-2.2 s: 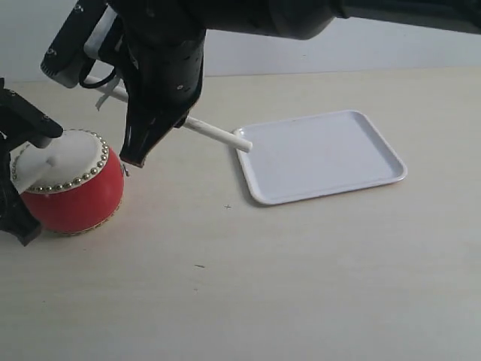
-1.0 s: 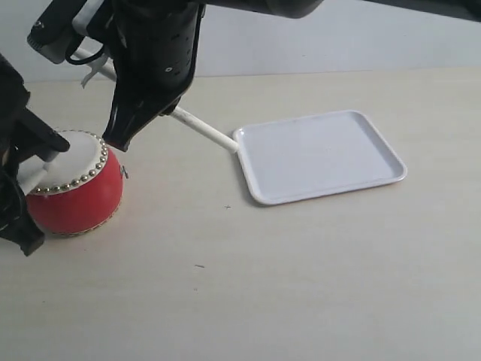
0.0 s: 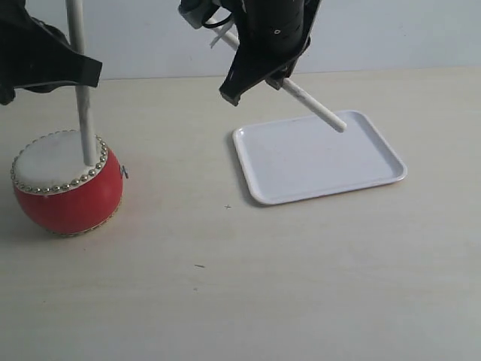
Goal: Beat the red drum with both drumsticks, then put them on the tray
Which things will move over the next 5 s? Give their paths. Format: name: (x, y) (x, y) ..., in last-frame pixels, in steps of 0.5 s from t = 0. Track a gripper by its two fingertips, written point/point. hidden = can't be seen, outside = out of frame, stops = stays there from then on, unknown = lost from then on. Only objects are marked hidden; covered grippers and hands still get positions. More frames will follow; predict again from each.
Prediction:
white drumstick: (81, 77) (152, 71) (225, 68) (246, 95) (242, 111) (260, 129) (258, 144) (256, 158) stops
white drumstick: (275, 73) (280, 80) (280, 88) (292, 123) (281, 138) (290, 144) (283, 150) (276, 156) stops
robot's left gripper: (76, 70)/(91, 74) (167, 70)/(179, 73) (226, 76)/(237, 76) (249, 104)/(258, 102) (244, 117)/(253, 115) (252, 132)/(260, 129) (245, 153)/(246, 153) (244, 154)/(245, 154) (241, 145)/(252, 140) (253, 96)/(262, 92) outside
robot's right gripper: (272, 86)/(280, 77) (287, 84)/(295, 75) (276, 100)/(284, 92) (286, 130)/(294, 123) (276, 142)/(284, 136) (282, 148)/(289, 141) (269, 160)/(276, 154) (266, 163)/(278, 153) (266, 163)/(280, 152) (271, 124)/(288, 114) (254, 22)/(255, 22)

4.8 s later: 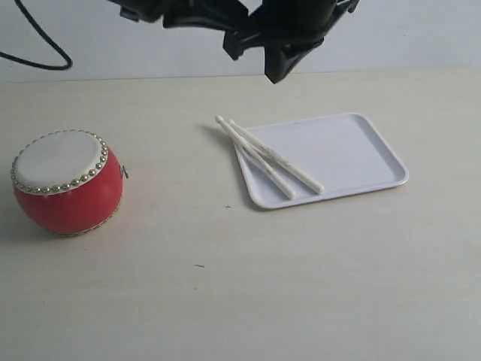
robot's left gripper: (249, 16)/(250, 16) outside outside outside outside outside outside outside (8, 293)/(8, 293) stops
robot's right gripper: (268, 78)/(269, 78) outside outside outside outside outside (459, 242)/(459, 242) (448, 257)/(448, 257) (445, 263)/(445, 262) stops

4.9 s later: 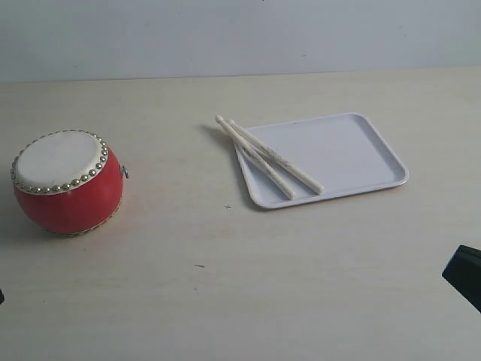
robot's left gripper: (8, 293)/(8, 293) outside outside outside outside outside outside outside outside outside outside
robot's right gripper: (445, 263)/(445, 262) (445, 263)/(445, 262) (444, 264)/(444, 263) (460, 259)/(460, 259) (475, 246)/(475, 245) (473, 247)/(474, 246) (473, 247)/(473, 247) (473, 247)/(473, 247) (473, 247)/(473, 247) (473, 247)/(473, 247) outside

